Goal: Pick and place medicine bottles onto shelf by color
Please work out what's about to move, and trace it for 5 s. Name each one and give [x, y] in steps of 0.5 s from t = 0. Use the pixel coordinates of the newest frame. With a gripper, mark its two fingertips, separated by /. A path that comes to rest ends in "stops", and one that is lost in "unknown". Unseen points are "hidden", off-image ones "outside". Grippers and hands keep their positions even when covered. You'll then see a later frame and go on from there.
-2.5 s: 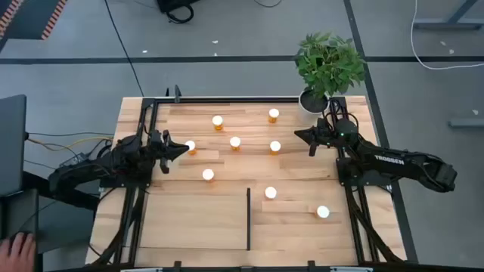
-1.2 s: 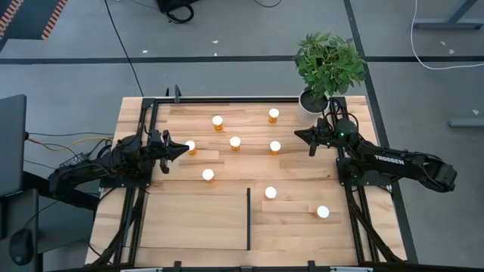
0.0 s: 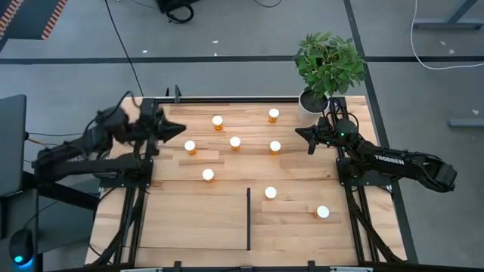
robot's left gripper: [189, 126]/[189, 127] [207, 100]/[207, 101] [204, 115]/[205, 116] [191, 118]/[198, 129] [179, 126]/[187, 138] [179, 136]/[186, 145] [179, 137]/[187, 144] stops
robot's right gripper: [295, 129]/[295, 129] [296, 125]/[296, 125] [282, 118]/[282, 118] [253, 116]/[253, 116] [240, 135]/[244, 129] [231, 125]/[239, 113] [249, 140]/[257, 127] [272, 150]/[283, 141] [270, 151]/[282, 144] stops

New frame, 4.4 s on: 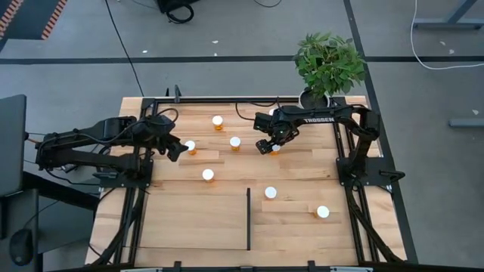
orange pill bottle with white cap: [275, 148] [275, 148] [276, 150] [268, 153] [247, 161] [225, 168] [218, 178] [220, 190] [223, 195] [224, 199] [226, 200]
robot's left gripper: [180, 140]/[188, 148] [180, 140]/[188, 148] [180, 140]/[188, 148] [180, 140]/[188, 148] [180, 140]/[188, 148] [180, 139]/[188, 148] [176, 128]/[182, 139] [172, 125]/[178, 135] [171, 132]/[177, 141] [170, 142]/[178, 149] [179, 152]/[187, 161]
robot's right gripper: [269, 151]/[281, 145] [270, 149]/[281, 144] [271, 151]/[281, 146] [270, 154]/[278, 149] [249, 151]/[255, 144] [226, 164]/[232, 154] [218, 183]/[223, 172] [220, 197]/[223, 186] [226, 201]/[227, 189] [226, 204]/[227, 192] [228, 208]/[227, 196]

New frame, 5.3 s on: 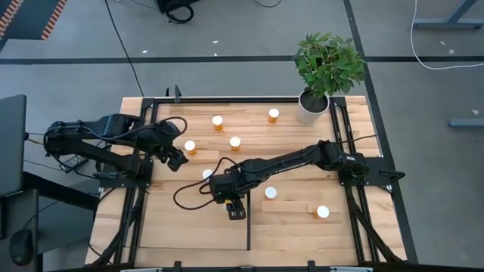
orange pill bottle with white cap: [228, 200] [229, 199] [229, 199] [229, 199] [229, 199] hidden hidden [225, 190] [225, 184] [226, 179] [228, 177]
robot's left gripper: [179, 153]/[188, 161] [180, 154]/[189, 162] [187, 152]/[192, 166] [218, 175]/[215, 191] [227, 189]/[219, 203] [230, 194]/[222, 206] [228, 196]/[225, 204] [224, 190]/[223, 201] [225, 177]/[225, 188] [228, 174]/[228, 186] [229, 173]/[229, 185]
robot's right gripper: [229, 209]/[228, 197] [226, 208]/[225, 195] [231, 173]/[235, 160] [253, 141]/[261, 129] [255, 153]/[264, 142] [258, 165]/[266, 153] [258, 167]/[267, 155] [259, 166]/[267, 153] [238, 175]/[243, 158] [233, 187]/[237, 170] [236, 177]/[242, 160]

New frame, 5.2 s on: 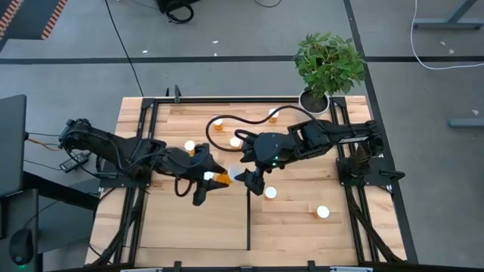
orange pill bottle with white cap: [228, 176] [230, 172] [229, 172] [229, 171] [229, 171] [227, 180] [225, 195] [225, 206] [231, 212] [236, 211] [238, 207]
robot's left gripper: [229, 173]/[229, 185] [231, 170]/[231, 182] [231, 170]/[231, 182] [231, 170]/[231, 182] [224, 170]/[224, 184] [197, 160]/[198, 173] [188, 153]/[191, 164] [189, 155]/[193, 164] [197, 159]/[202, 164] [200, 161]/[205, 166] [200, 162]/[205, 166]
robot's right gripper: [236, 178]/[241, 161] [233, 181]/[239, 164] [231, 178]/[236, 163] [232, 177]/[236, 165] [232, 176]/[236, 164] [228, 191]/[231, 178] [224, 204]/[225, 192] [226, 205]/[223, 193] [237, 214]/[231, 203] [236, 210]/[230, 199] [247, 207]/[243, 195]

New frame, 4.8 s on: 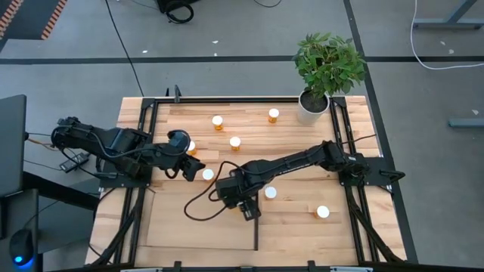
robot's left gripper: [200, 162]/[205, 166] [200, 162]/[205, 166] [200, 162]/[205, 166] [199, 164]/[204, 169] [196, 162]/[202, 174] [198, 162]/[203, 176] [204, 163]/[206, 179] [206, 165]/[207, 181] [209, 167]/[209, 183] stops
robot's right gripper: [245, 206]/[241, 195] [240, 208]/[237, 197] [240, 211]/[237, 198] [242, 214]/[239, 198] [244, 191]/[244, 174] [260, 138]/[271, 125] [264, 138]/[277, 127] [266, 138]/[279, 127] [267, 138]/[279, 128] stops

